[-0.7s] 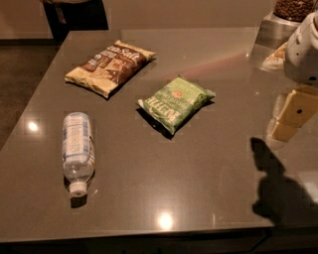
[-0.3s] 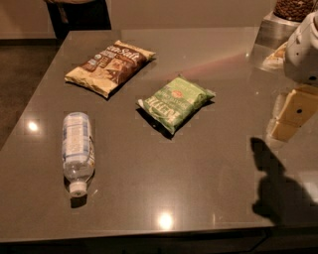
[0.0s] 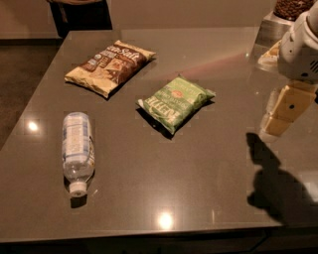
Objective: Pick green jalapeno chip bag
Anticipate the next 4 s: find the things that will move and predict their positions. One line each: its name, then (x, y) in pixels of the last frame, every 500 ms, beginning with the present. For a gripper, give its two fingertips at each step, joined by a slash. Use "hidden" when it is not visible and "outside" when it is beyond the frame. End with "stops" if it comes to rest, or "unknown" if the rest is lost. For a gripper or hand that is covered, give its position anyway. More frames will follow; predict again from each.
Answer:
green jalapeno chip bag: (176, 103) (176, 103) (176, 103) (176, 103) (176, 103) (176, 103) (176, 103) (176, 98) (174, 93)
robot gripper: (266, 140)/(270, 110) (247, 133)/(250, 106) (232, 128)/(235, 103) (218, 124)/(221, 100) (206, 121)/(209, 98) (197, 118)/(200, 97) (189, 117)/(192, 97) (186, 109)/(188, 98) (185, 98)/(187, 93)

